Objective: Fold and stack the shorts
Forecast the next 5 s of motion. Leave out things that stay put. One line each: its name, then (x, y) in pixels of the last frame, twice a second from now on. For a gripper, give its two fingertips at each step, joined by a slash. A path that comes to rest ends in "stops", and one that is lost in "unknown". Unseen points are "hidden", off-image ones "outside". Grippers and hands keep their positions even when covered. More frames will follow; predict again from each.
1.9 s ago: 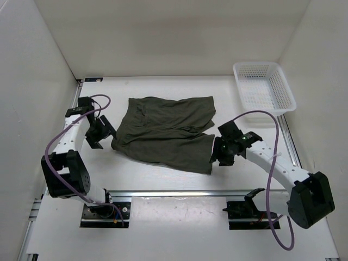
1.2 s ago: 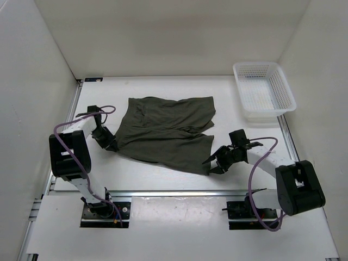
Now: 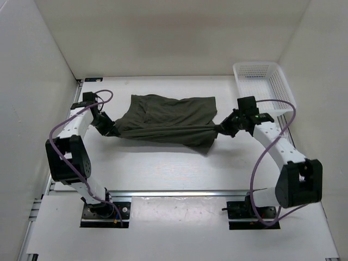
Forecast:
olive green shorts: (170, 121) (169, 137) (168, 128) (166, 120) (165, 116) (165, 116) (165, 116) (165, 116) (158, 116) (150, 115) (157, 112)
robot's left gripper: (118, 135)/(118, 134) (120, 160)/(121, 159) (116, 135)/(116, 134) (113, 105)/(122, 95) (110, 123)/(121, 114) (122, 124)/(123, 123) (111, 123)/(126, 117) (120, 126)/(133, 119) (131, 122)/(131, 121) (107, 114)/(108, 113) (131, 95)/(132, 95)
robot's right gripper: (216, 130)/(216, 130) (225, 169)/(225, 169) (225, 133)/(225, 133) (208, 84)/(213, 87) (210, 112)/(218, 116) (204, 124)/(209, 127) (205, 122)/(212, 126) (203, 110)/(212, 114) (205, 111)/(214, 115) (208, 118)/(217, 122) (210, 121)/(220, 125)

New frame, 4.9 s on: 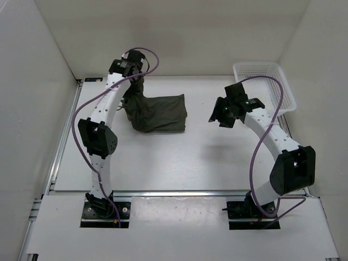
olive green shorts: (155, 111) (165, 114) (164, 114) (164, 114) (164, 114) (164, 114) (167, 113) stops
robot's left gripper: (127, 97)/(128, 97) (157, 103)/(171, 104) (145, 103)/(157, 101) (133, 116)/(138, 115) (130, 118)/(136, 116) (129, 121)/(134, 120) (126, 121)/(131, 119) (125, 123)/(131, 121) (125, 124)/(131, 122) stops
robot's right gripper: (210, 121)/(219, 125) (213, 125)/(223, 129) (216, 130)/(222, 132) (181, 100)/(190, 102) (169, 106)/(177, 108) (169, 105)/(169, 105) (173, 98)/(173, 98) (179, 108)/(188, 110) (183, 107)/(195, 110) (182, 112)/(193, 116) (183, 114)/(191, 117)

